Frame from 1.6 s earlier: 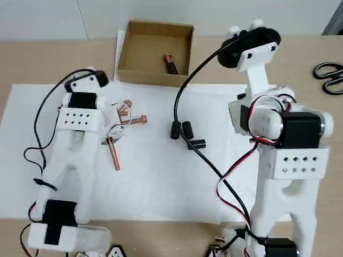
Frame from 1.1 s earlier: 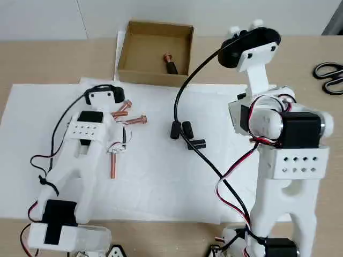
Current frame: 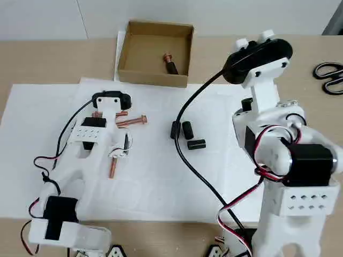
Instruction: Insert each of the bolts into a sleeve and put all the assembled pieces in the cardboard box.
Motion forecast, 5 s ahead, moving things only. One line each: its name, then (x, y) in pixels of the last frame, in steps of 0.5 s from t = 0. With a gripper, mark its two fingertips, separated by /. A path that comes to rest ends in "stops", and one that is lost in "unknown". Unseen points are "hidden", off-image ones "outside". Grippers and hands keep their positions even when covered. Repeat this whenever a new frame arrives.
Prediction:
copper bolt: (114, 161) (108, 152) (102, 137) (107, 116) (121, 108) (147, 108) (161, 113) (164, 115) (162, 116) (161, 117) (163, 125)
black sleeve: (247, 105) (250, 108) (256, 115) (243, 122) (216, 121) (196, 136) (188, 142) (183, 144) (179, 147) (175, 149) (174, 151)
left gripper: (111, 152)/(119, 152) (105, 141)/(113, 141) (98, 127)/(107, 127) (101, 111)/(112, 110) (114, 103)/(126, 100) (140, 103)/(153, 101) (155, 107)/(167, 106) (158, 109)/(170, 109) (156, 110)/(169, 109) (155, 110)/(167, 109) (157, 119)/(169, 118)
right gripper: (240, 109)/(255, 104) (242, 111)/(258, 106) (246, 116)/(264, 112) (232, 119)/(251, 117) (207, 119)/(224, 117) (188, 136)/(203, 132) (180, 142)/(195, 137) (176, 145)/(190, 140) (171, 148)/(185, 141) (167, 152)/(180, 143) (166, 154)/(179, 144)

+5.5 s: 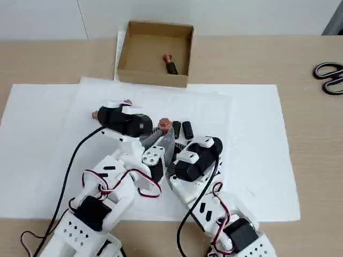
copper bolt: (166, 135) (167, 140) (169, 144) (170, 149) hidden hidden hidden hidden (173, 60) (180, 59) (180, 59)
black sleeve: (174, 153) (174, 153) (173, 153) (173, 154) hidden hidden hidden hidden hidden (181, 67) (181, 67)
left gripper: (160, 130)/(171, 128) (149, 136)/(161, 135) (138, 141)/(151, 141) (128, 147)/(141, 147) (92, 153)/(101, 153) (82, 151)/(90, 149) stops
right gripper: (167, 155)/(180, 146) (166, 154)/(179, 145) (165, 152)/(179, 145) (163, 151)/(179, 145) (201, 138)/(216, 133) (199, 78)/(212, 73) (176, 40)/(188, 36) (170, 58)/(181, 54) (172, 62)/(184, 58) (175, 58)/(190, 53) (176, 75)/(195, 71)

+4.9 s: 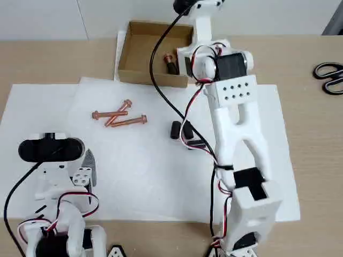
black sleeve: (175, 130) (175, 130) (175, 130) (175, 130) (175, 130) (173, 131) (175, 130) (195, 134) (215, 143) (213, 147) (214, 144)
right gripper: (179, 67)/(197, 64) (166, 105)/(186, 101) (160, 123)/(181, 117) (160, 129)/(181, 122) (161, 134)/(181, 127) (164, 133)/(179, 128) (169, 132)/(180, 129) (189, 135)/(201, 133) (209, 143)/(221, 141) (207, 147)/(220, 145) (207, 144)/(222, 142)

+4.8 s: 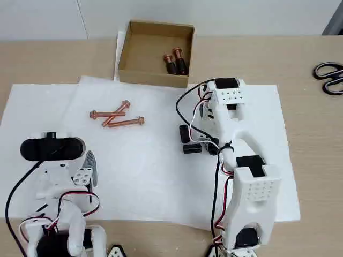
black sleeve: (213, 147) (214, 140) (218, 136) (217, 143) (217, 150) (217, 150) (217, 150) (217, 145) (217, 137) (217, 133) (217, 134)
right gripper: (207, 147)/(220, 145) (206, 141)/(226, 137) (208, 134)/(234, 131) (210, 140)/(237, 137) (211, 146)/(239, 142) (211, 146)/(235, 143) (212, 147)/(232, 143) (212, 143)/(229, 140) (211, 136)/(227, 134) (211, 133)/(224, 132) (210, 134)/(223, 132)

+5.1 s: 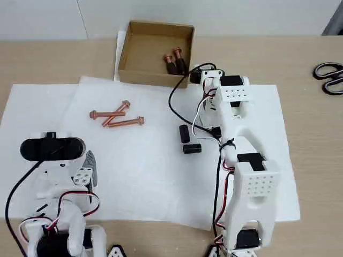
black sleeve: (217, 134) (218, 133) (226, 128) (228, 128) (231, 128) (234, 128) (234, 128) (234, 128) (234, 128) (234, 128) hidden
left gripper: (83, 151)/(90, 150) (83, 151)/(90, 150) (70, 131)/(84, 130) (87, 126)/(99, 131) (105, 122)/(114, 132) (123, 117)/(130, 133) (128, 116)/(132, 132) (129, 117)/(133, 132) (130, 118)/(132, 130) (132, 121)/(134, 128) (129, 112)/(133, 119)
right gripper: (210, 134)/(223, 132) (211, 134)/(224, 132) (219, 129)/(232, 127) (222, 129)/(235, 127) (225, 129)/(237, 127) (227, 128)/(240, 126) (227, 128)/(240, 126) (227, 128)/(240, 126) (227, 128)/(240, 126) (227, 128)/(240, 126) (233, 115)/(247, 113)

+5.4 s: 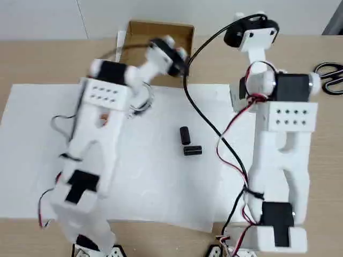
black sleeve: hidden hidden (263, 116) (229, 128) (194, 141) (182, 147) (179, 151) (176, 156) stops
copper bolt: hidden hidden (94, 116) (115, 113) (137, 111) (157, 115) (164, 121) (166, 124) (167, 126) (167, 129) (167, 131)
left gripper: (125, 103)/(131, 109) (99, 107)/(108, 108) (91, 109)/(103, 107) (110, 107)/(123, 104) (130, 105)/(143, 102) (151, 109)/(165, 107) (158, 114)/(171, 112) (160, 117)/(174, 115) (161, 119)/(174, 117) (160, 122)/(174, 120) (160, 124)/(173, 123)
right gripper: (238, 102)/(253, 100) (256, 107)/(274, 105) (253, 115)/(272, 113) (219, 128)/(237, 125) (186, 140)/(201, 136) (173, 146)/(188, 140) (170, 154)/(184, 143) (168, 160)/(181, 149) stops

